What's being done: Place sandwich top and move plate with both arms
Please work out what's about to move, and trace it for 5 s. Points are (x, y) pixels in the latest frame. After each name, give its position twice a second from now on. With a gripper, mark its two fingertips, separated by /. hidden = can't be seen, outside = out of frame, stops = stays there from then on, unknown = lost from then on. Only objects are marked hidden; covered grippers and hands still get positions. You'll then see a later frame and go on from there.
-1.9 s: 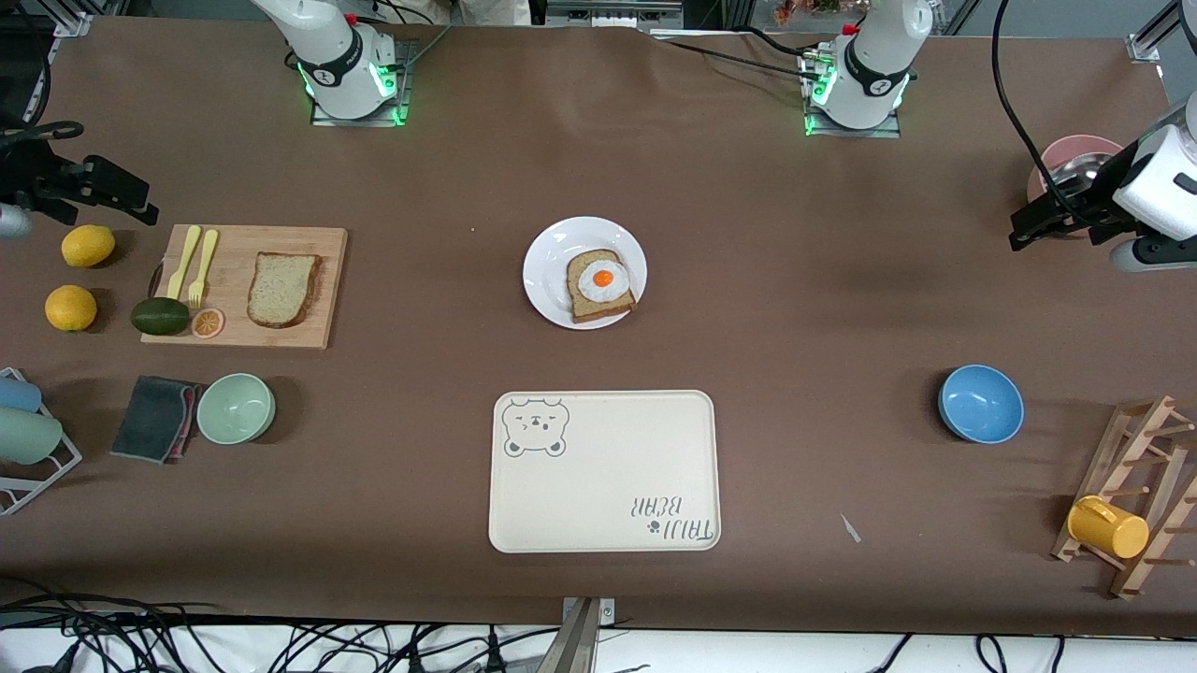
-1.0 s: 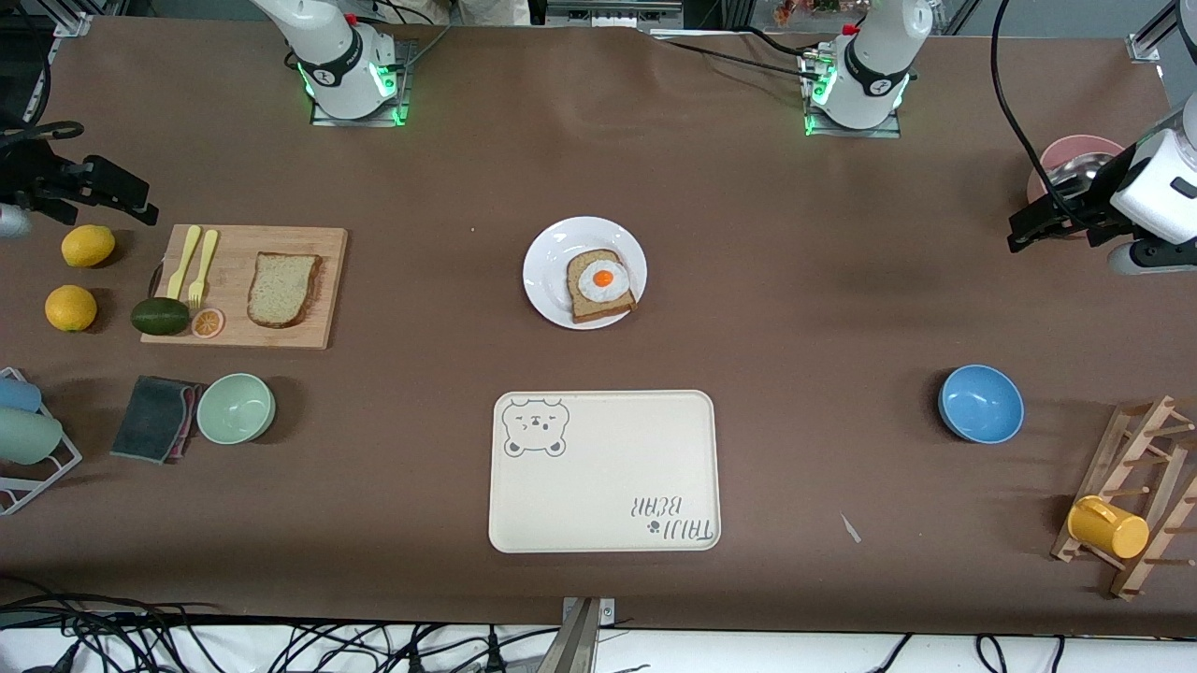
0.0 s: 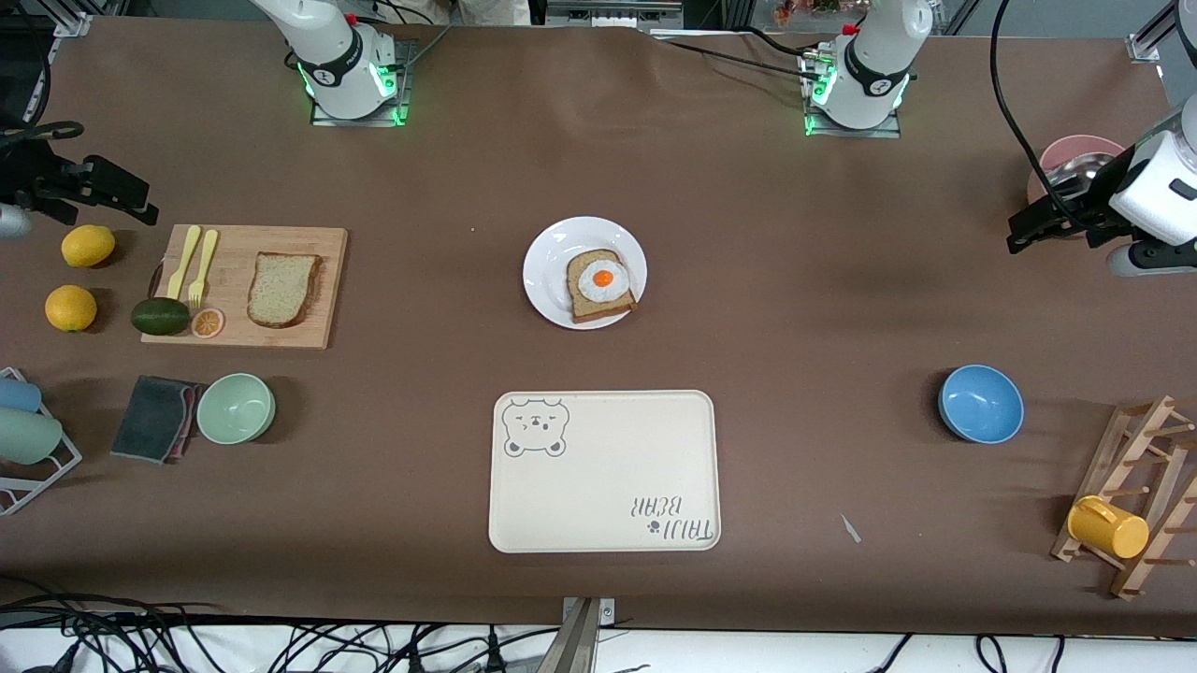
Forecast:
robot's left gripper: (1012, 246)/(1085, 241) (1012, 246)/(1085, 241) (1012, 246)/(1085, 241) (1010, 245)/(1083, 241) (1009, 246)/(1082, 241) (1006, 246)/(1079, 242) (993, 250)/(1062, 247) stops
robot's right gripper: (77, 218)/(151, 218) (77, 218)/(151, 218) (78, 218)/(152, 218) (102, 226)/(172, 226) (150, 273)/(214, 273) (217, 298)/(276, 306) (260, 303)/(306, 318) (275, 304)/(310, 319) (288, 308)/(312, 318) (292, 309)/(308, 316) (296, 312)/(298, 313)

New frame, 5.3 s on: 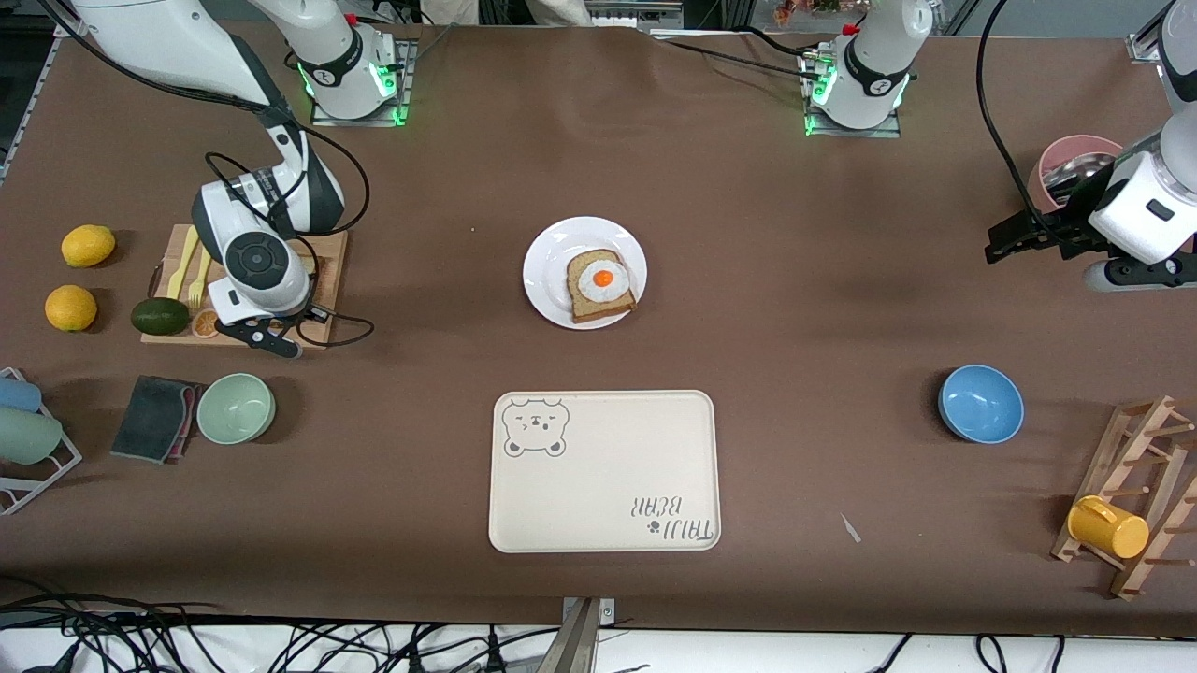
plain bread slice: (282, 290) hidden (401, 259) (529, 259) (575, 272) stops
robot's right gripper: (294, 311)/(297, 312) (320, 303)/(323, 304) (416, 281)/(418, 282) (537, 264)/(539, 265) (582, 280)/(585, 280) (571, 288)/(597, 297) (487, 305)/(540, 325) (329, 313)/(388, 326) (194, 299)/(257, 299) (100, 244)/(169, 245) (74, 218)/(148, 221)

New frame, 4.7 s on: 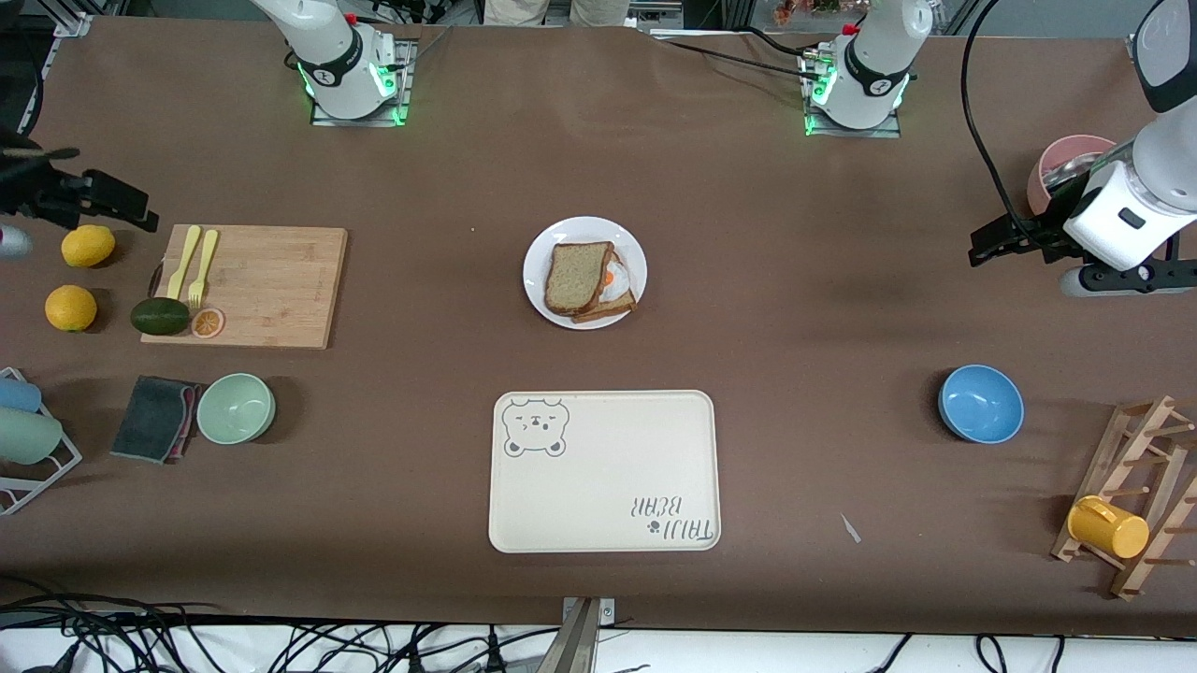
robot's left gripper: (973, 258)/(1041, 256) (973, 258)/(1041, 256) (973, 259)/(1041, 256) (972, 263)/(1040, 259) (948, 298)/(1010, 290) (934, 340)/(970, 324) (893, 342)/(920, 328) (864, 341)/(884, 333) (809, 300)/(822, 305) (746, 298)/(767, 305) (702, 286)/(720, 295)
robot's right gripper: (80, 222)/(152, 224) (72, 223)/(146, 226) (54, 237)/(129, 242) (44, 244)/(118, 251) (43, 245)/(117, 252) (42, 246)/(116, 253) (42, 246)/(116, 253) (47, 244)/(122, 251) (64, 245)/(139, 248) stops

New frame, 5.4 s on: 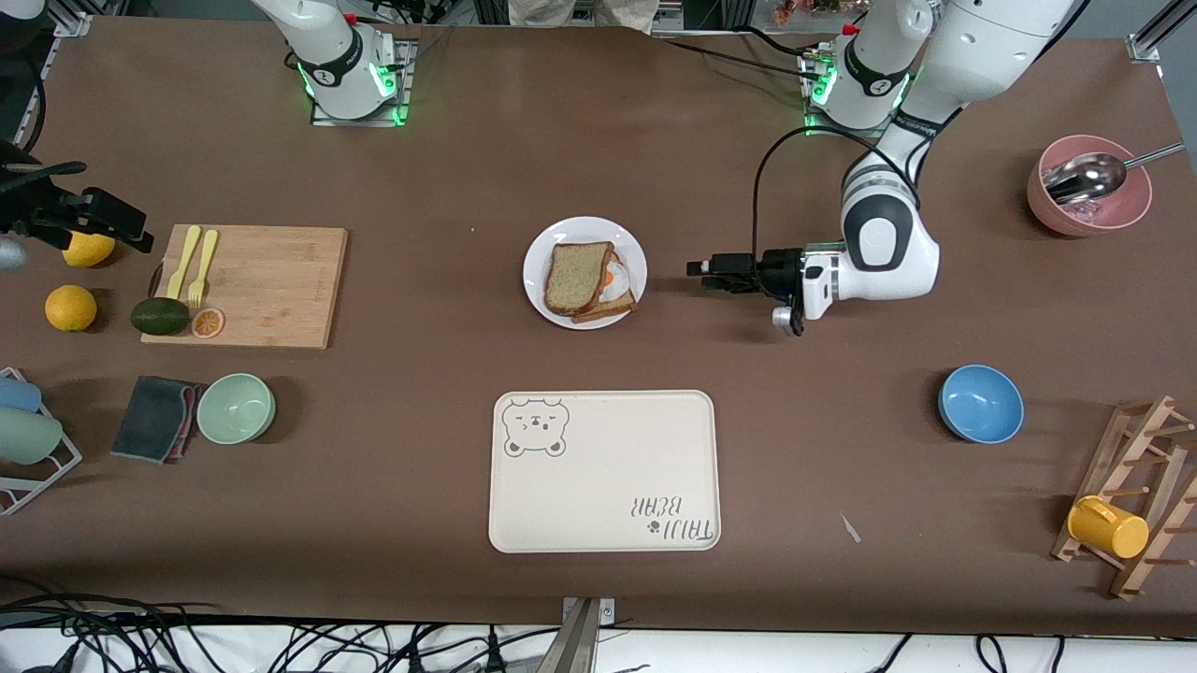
plain bread slice: (580, 277) (580, 277) (580, 277) (580, 277) (580, 277) (580, 277) (579, 277) (578, 277) (576, 277) (574, 290) (587, 326)
white round plate: (585, 273) (585, 273) (585, 273) (585, 273) (585, 273) (585, 273) (585, 273) (584, 273) (582, 273) (582, 284) (595, 320)
bread slice with fried egg: (600, 284) (600, 284) (600, 284) (600, 284) (600, 284) (600, 284) (599, 285) (599, 286) (598, 286) (598, 297) (614, 333)
robot's left gripper: (687, 270)/(701, 283) (655, 276)/(672, 289) (641, 274)/(658, 285) (632, 268)/(649, 279) (627, 264)/(644, 275) (624, 262)/(637, 271) (625, 264)/(633, 269) (627, 265)/(632, 269) (629, 267)/(630, 268) (629, 276)/(630, 277) (643, 308)/(644, 309)

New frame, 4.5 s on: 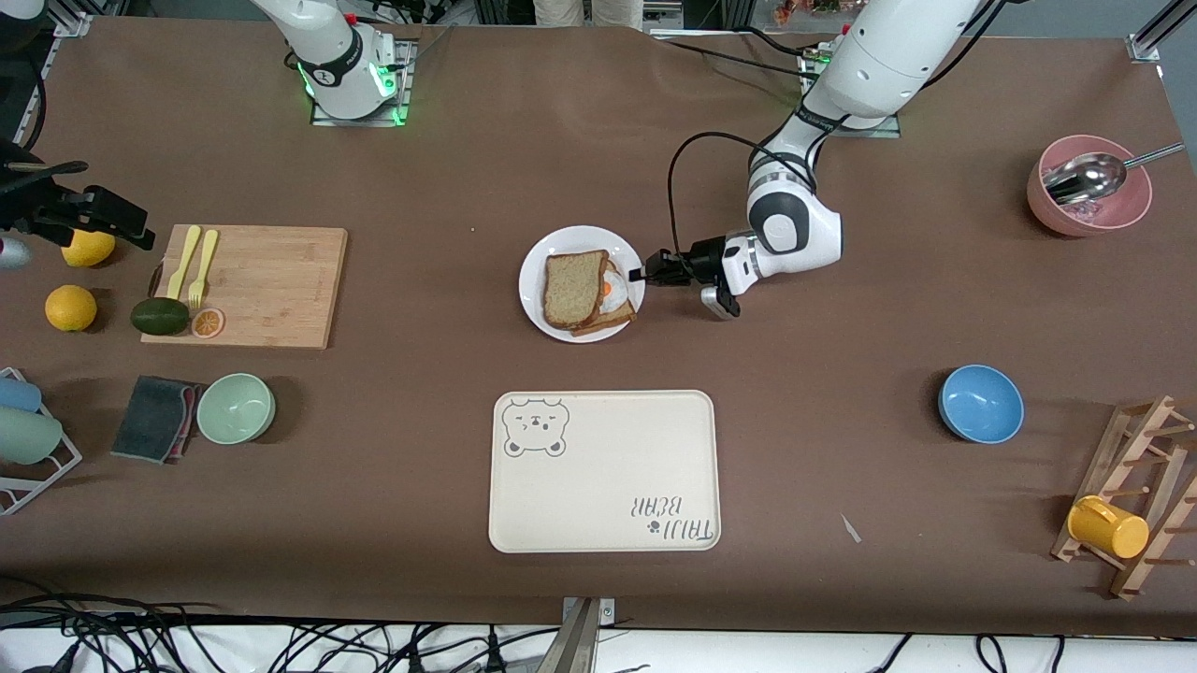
plain bread slice: (574, 290) (588, 326) (601, 365) (613, 414) (619, 443) (626, 472) stops
white round plate: (582, 284) (595, 320) (609, 359) (622, 406) (628, 433) (633, 461) stops
bread slice with fried egg: (598, 297) (614, 334) (630, 373) (644, 421) (651, 449) (658, 477) stops
robot's left gripper: (629, 277)/(630, 277) (643, 308)/(644, 309) (660, 342)/(661, 343) (670, 390)/(670, 390) (681, 425)/(682, 425) (680, 441)/(681, 441) (678, 444)/(681, 444) (678, 446)/(688, 444) (682, 446)/(696, 446) (695, 420)/(719, 426) (772, 380)/(805, 392)

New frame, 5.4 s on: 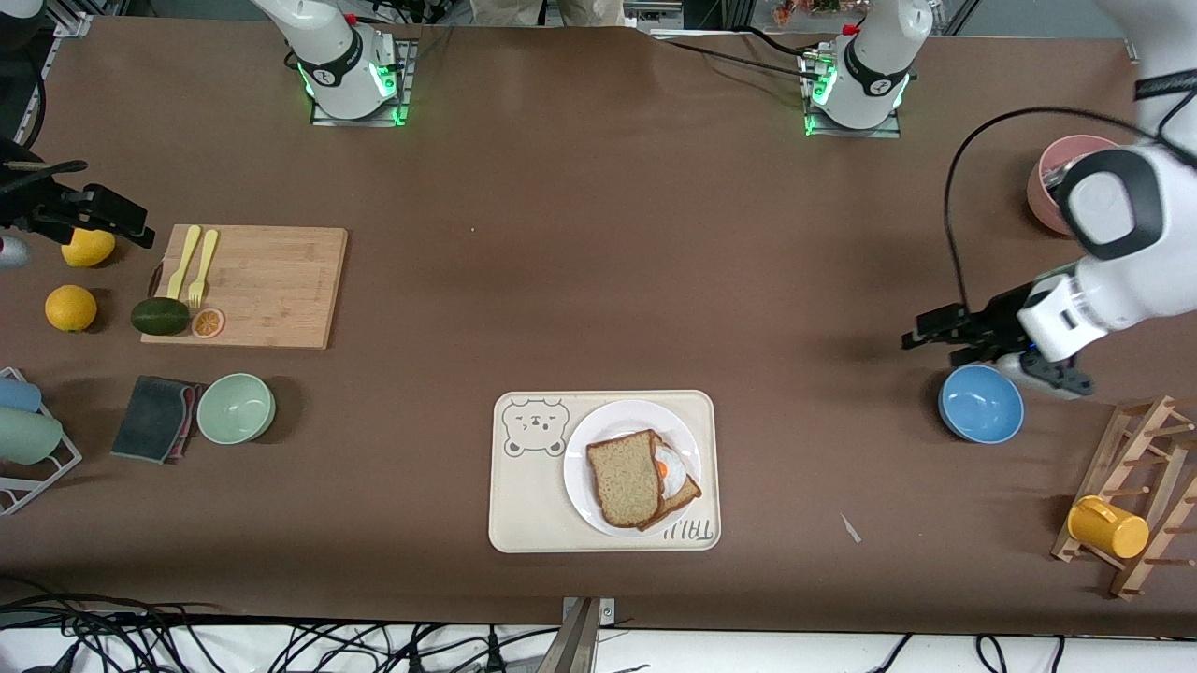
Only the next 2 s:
robot's left gripper: (901, 345)/(945, 361) (977, 308)/(1034, 316) (1016, 268)/(1086, 267) (1026, 247)/(1098, 244) (1013, 230)/(1085, 227)

